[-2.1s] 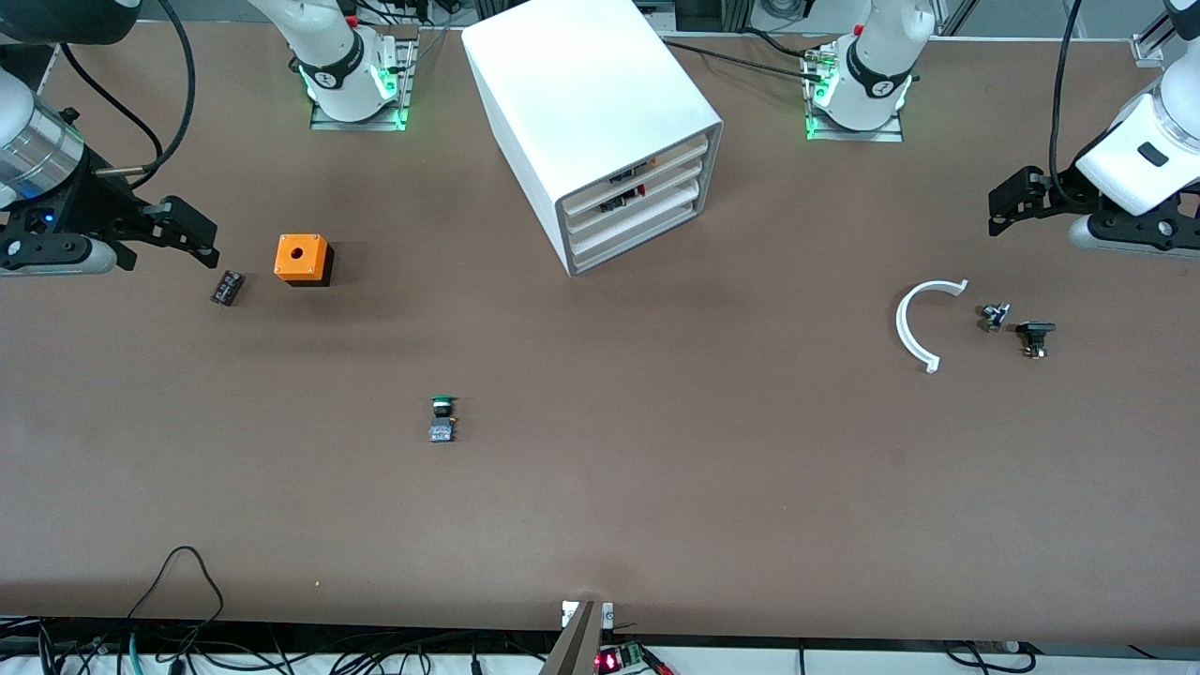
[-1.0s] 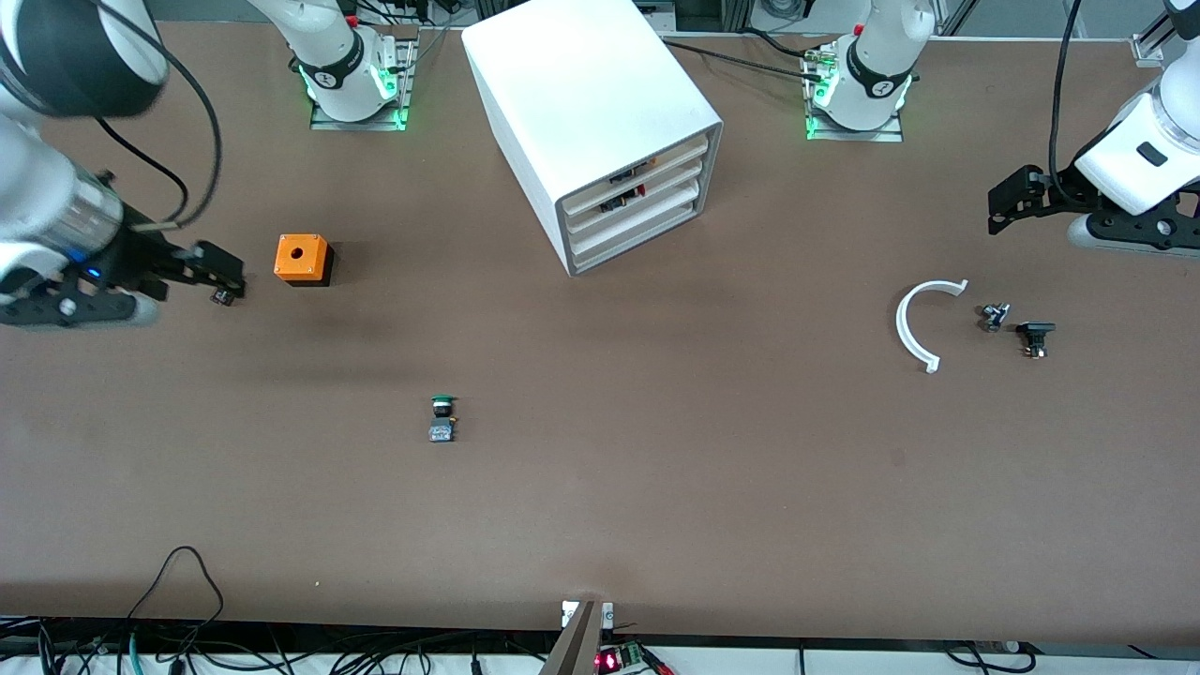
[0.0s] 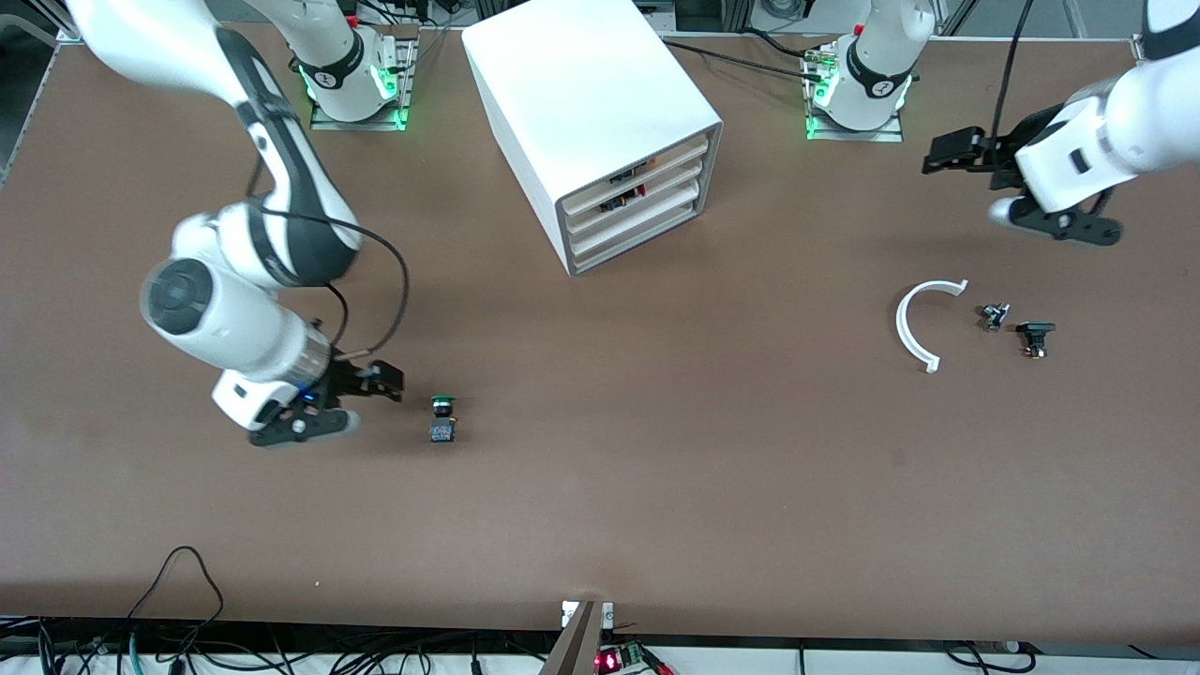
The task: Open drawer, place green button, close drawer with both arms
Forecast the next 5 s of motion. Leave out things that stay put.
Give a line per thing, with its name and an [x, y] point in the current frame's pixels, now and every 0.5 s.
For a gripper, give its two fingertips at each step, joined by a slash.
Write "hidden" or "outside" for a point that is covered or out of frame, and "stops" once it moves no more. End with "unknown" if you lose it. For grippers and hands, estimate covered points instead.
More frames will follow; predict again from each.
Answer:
green button: [443, 418] [443, 418] [443, 418] [443, 418] [443, 418] [443, 418] [443, 418] [442, 419] [451, 415] [491, 394] [551, 361]
white drawer: [602, 180] [602, 180] [602, 180] [602, 180] [602, 180] [602, 180] [604, 182] [637, 224] [660, 256] [668, 264] [668, 264]
robot's left gripper: [926, 167]/[988, 182] [831, 189]/[865, 219] [759, 224]/[775, 259] [691, 220]/[699, 249] [670, 212]/[672, 223] [655, 201]/[655, 205] [661, 212]/[662, 216] [699, 261]/[700, 264] [721, 295]/[723, 298] [735, 303]/[741, 317] [770, 288]/[793, 307]
robot's right gripper: [339, 408]/[395, 398] [400, 432]/[450, 422] [405, 438]/[453, 431] [410, 433]/[461, 433] [413, 437]/[463, 438] [415, 439]/[461, 440] [427, 439]/[451, 440] [428, 440]/[449, 440] [425, 442]/[448, 442] [472, 416]/[496, 420] [525, 376]/[549, 383]

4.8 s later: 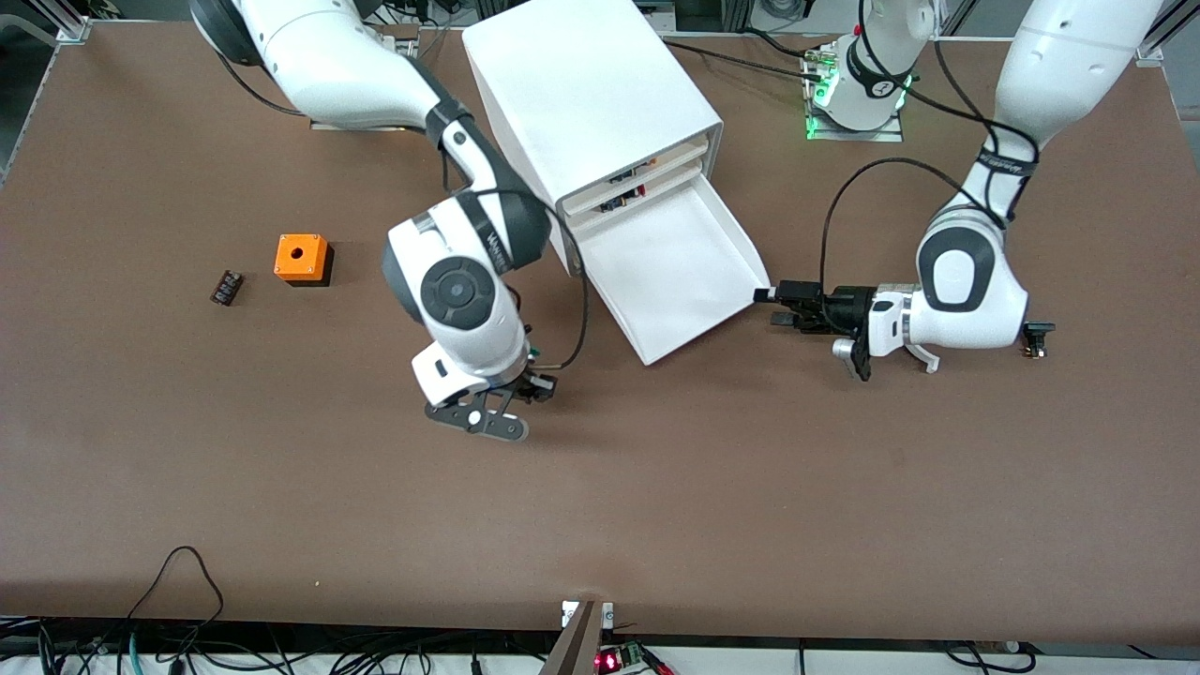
green button: [525, 377] [587, 339] [644, 304] [678, 302] [691, 305] [690, 313] [690, 315] [690, 315] [690, 315] [690, 315] [674, 295]
white drawer: [668, 264] [668, 264] [668, 264] [668, 264] [668, 264] [668, 264] [668, 264] [668, 264] [668, 264] [668, 264] [652, 245]
robot's left gripper: [753, 298]/[768, 318] [811, 271]/[849, 287] [885, 260]/[942, 263] [961, 270]/[1030, 268] [971, 284]/[1039, 272] [940, 302]/[1004, 282] [911, 326]/[970, 302] [809, 368]/[855, 341] [736, 368]/[775, 344] [710, 355]/[749, 331] [694, 339]/[734, 316]
robot's right gripper: [501, 393]/[524, 400] [555, 352]/[578, 362] [608, 306]/[628, 321] [652, 307]/[666, 323] [665, 311]/[677, 328] [664, 307]/[682, 337] [630, 328]/[654, 373] [542, 348]/[593, 379] [432, 382]/[492, 401] [312, 385]/[377, 398] [214, 343]/[283, 349]

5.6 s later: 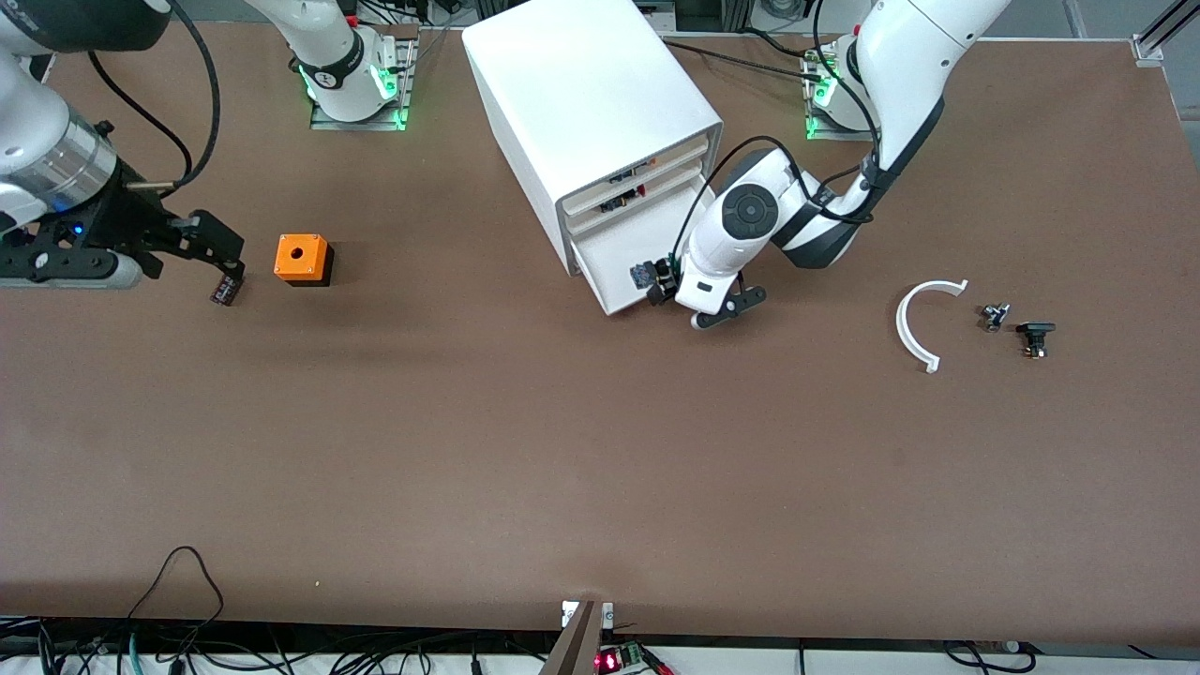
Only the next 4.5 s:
green button: [654, 270] [638, 245] [627, 226] stops
white drawer: [634, 221] [618, 201] [606, 186] stops
robot's left gripper: [660, 300]/[701, 280] [635, 267]/[677, 248] [630, 254]/[673, 235] [622, 243]/[665, 224] [623, 244]/[665, 225] [700, 280]/[754, 264] [846, 309]/[918, 305] [966, 278]/[1045, 287] [1007, 238]/[1084, 250] [1010, 238]/[1090, 248]
robot's right gripper: [162, 274]/[237, 276] [160, 250]/[234, 250] [134, 250]/[208, 251] [138, 253]/[213, 253] [139, 258]/[214, 258] [137, 262]/[213, 262] stops

